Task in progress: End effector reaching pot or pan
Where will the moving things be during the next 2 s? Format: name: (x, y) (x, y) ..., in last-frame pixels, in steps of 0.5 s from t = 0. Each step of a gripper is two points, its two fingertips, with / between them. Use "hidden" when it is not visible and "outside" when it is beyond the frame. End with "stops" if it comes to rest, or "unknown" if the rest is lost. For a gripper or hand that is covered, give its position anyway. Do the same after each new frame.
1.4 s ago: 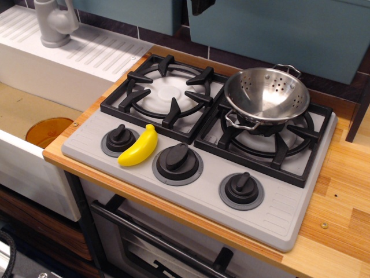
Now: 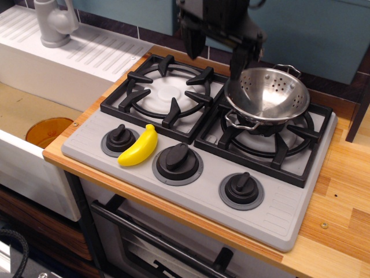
black robot gripper: (193, 58)/(235, 79) (199, 66)/(240, 87) (205, 74)/(244, 94) (207, 85)/(246, 105) (208, 92)/(247, 111)

